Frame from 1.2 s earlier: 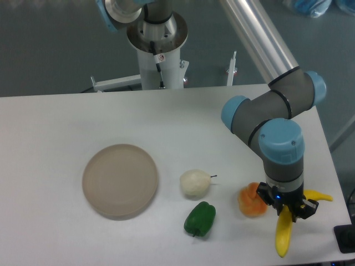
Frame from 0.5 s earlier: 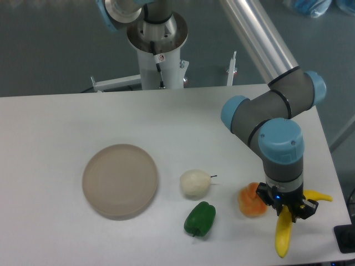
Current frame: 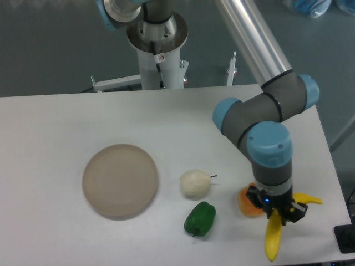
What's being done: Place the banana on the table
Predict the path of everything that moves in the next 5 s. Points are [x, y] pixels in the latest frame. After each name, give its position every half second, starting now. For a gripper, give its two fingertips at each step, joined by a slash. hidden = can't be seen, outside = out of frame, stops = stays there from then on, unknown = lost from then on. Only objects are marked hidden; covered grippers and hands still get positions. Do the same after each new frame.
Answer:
yellow banana: [283, 219] [260, 192] [245, 170] [238, 154] [230, 138] [224, 134] [221, 138] stops
gripper: [284, 221]/[275, 217] [259, 201]/[250, 197] [241, 167]/[233, 163] [233, 137]/[227, 133] [229, 125]/[224, 121] [221, 137]/[217, 132] [219, 139]/[215, 134] [218, 141]/[214, 136] [219, 141]/[214, 136] [223, 144]/[211, 131] [238, 148]/[219, 129]

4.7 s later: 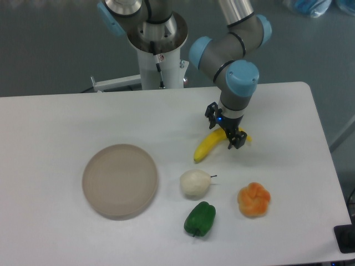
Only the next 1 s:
gripper: [229, 146]/[212, 128] [250, 149]/[228, 132] [278, 162]/[248, 149]

